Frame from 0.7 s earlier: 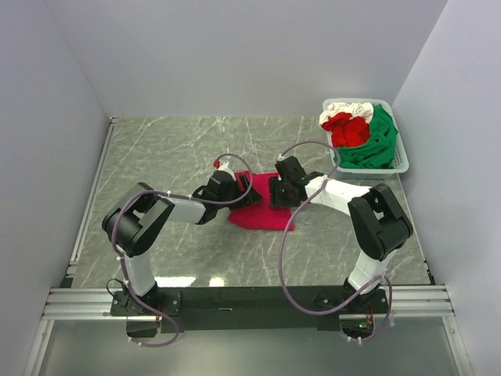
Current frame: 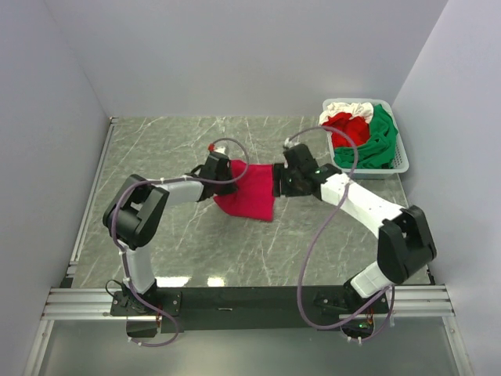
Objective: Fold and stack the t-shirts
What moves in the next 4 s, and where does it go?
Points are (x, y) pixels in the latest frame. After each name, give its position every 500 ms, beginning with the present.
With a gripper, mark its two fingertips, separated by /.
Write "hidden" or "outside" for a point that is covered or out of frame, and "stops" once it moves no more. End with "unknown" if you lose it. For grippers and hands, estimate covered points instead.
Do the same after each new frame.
folded crimson t-shirt: (247, 190) (207, 180) (172, 165) (152, 158) (146, 156) (144, 156) (143, 156) (141, 156) (128, 159)
robot's left gripper: (235, 189)/(236, 189) (195, 176)/(195, 176) (156, 148)/(157, 148) (136, 151)/(137, 151) (129, 154)/(129, 154) (124, 153)/(125, 153) (112, 161)/(136, 156) (107, 160)/(130, 149) (128, 150)/(153, 136)
robot's right gripper: (274, 193)/(290, 192) (289, 157)/(305, 158) (289, 157)/(305, 157) (287, 158)/(302, 158) (286, 158)/(301, 158) (286, 158)/(301, 158) (285, 158)/(300, 158) (285, 160)/(300, 160) (287, 165)/(303, 165)

